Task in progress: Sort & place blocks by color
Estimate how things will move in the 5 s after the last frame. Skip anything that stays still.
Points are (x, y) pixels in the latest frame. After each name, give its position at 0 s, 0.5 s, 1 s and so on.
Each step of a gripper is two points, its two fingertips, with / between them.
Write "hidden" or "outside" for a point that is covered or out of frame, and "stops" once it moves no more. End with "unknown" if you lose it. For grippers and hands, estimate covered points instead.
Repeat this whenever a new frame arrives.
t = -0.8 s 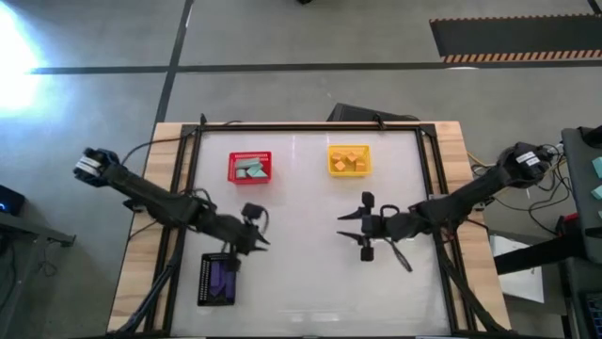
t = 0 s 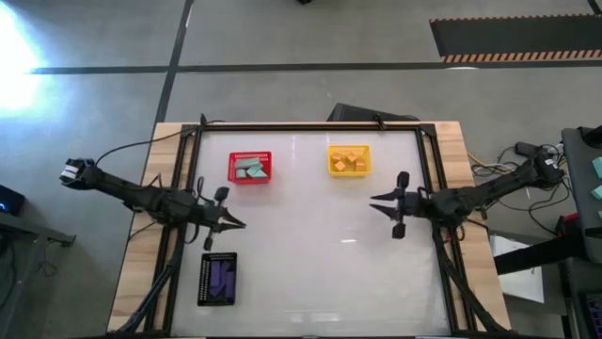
robot's left gripper: (244, 226)/(244, 226) (238, 222)/(238, 222) stops
robot's right gripper: (369, 205)/(370, 199) (379, 199)/(380, 196) stops

